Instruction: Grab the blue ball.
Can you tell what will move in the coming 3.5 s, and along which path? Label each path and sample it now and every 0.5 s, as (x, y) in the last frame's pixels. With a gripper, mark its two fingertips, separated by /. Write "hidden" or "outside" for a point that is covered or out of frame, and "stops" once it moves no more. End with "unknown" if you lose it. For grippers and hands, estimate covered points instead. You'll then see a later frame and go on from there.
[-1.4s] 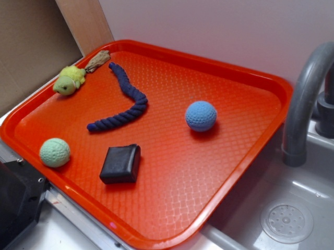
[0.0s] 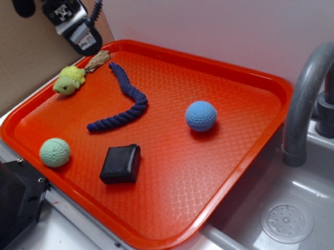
blue ball: (201, 116) (201, 116) (192, 111) (180, 105) (168, 99) (122, 36) hidden hidden
robot's right gripper: (89, 21)/(99, 43) (165, 74)/(176, 107) (187, 98)/(200, 126) (206, 109)/(218, 134) (196, 119)/(201, 142) (129, 33)/(142, 48) outside outside

